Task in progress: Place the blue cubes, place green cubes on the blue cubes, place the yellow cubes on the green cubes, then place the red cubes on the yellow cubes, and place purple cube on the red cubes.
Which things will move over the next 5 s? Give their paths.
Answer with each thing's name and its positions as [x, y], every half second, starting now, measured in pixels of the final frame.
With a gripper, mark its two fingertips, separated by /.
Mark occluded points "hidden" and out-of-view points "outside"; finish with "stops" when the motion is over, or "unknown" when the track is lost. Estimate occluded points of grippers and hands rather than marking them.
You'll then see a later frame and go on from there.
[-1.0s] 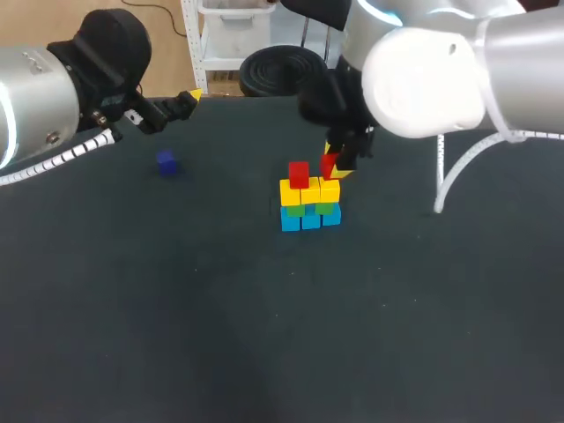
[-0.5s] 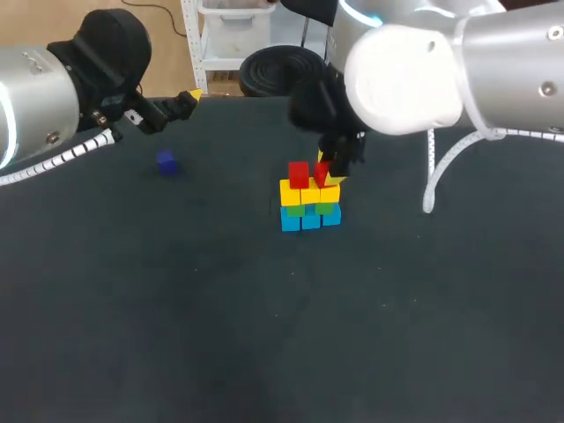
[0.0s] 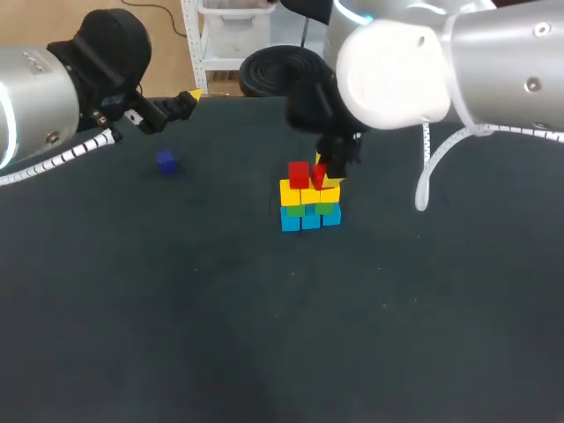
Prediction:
robot's right gripper: [328, 184]/[323, 171] [330, 185]/[327, 172] [325, 180]/[324, 167] [324, 185]/[322, 172] [322, 184]/[320, 171] [324, 181]/[322, 167] [322, 181]/[319, 167] [322, 185]/[318, 164] [321, 186]/[314, 147] [344, 151]/[329, 105] [363, 132]/[349, 81]

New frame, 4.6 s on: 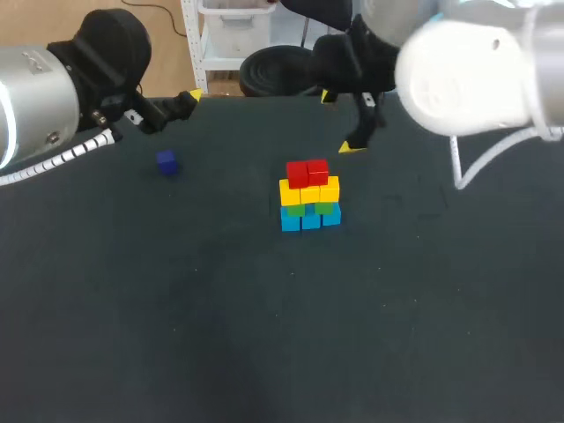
robot's left gripper: [146, 47]/[193, 93] [146, 47]/[193, 93] [146, 47]/[193, 93] [143, 47]/[189, 95] [141, 30]/[170, 91] [158, 59]/[172, 113] [162, 87]/[176, 131] [161, 83]/[176, 126] stops
robot's right gripper: [345, 148]/[329, 101] [370, 129]/[357, 78] [384, 128]/[375, 73] [384, 129]/[375, 73] [384, 129]/[375, 74] [384, 129]/[376, 74] [384, 129]/[376, 74] [384, 129]/[376, 74] [397, 84]/[408, 27] [451, 38]/outside [495, 29]/outside

